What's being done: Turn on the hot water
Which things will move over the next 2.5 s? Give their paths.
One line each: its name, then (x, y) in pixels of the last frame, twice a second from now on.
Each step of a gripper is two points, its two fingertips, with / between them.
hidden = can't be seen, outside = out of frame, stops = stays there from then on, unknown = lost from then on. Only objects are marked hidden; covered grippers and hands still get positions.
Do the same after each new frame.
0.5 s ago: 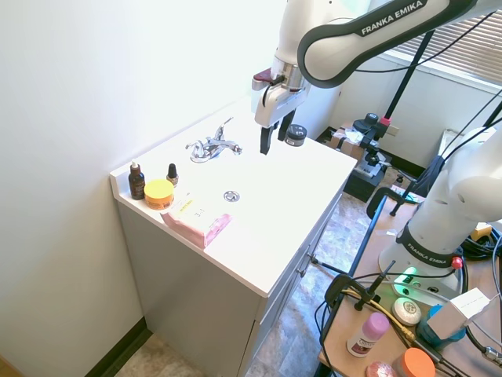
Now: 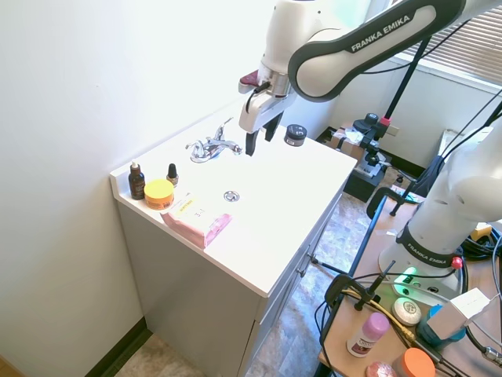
robot gripper: (249, 155)/(267, 141) (228, 151)/(247, 137) (206, 147)/(227, 133) (187, 144)/(209, 129) (202, 149)/(225, 136) (210, 152)/(233, 139)

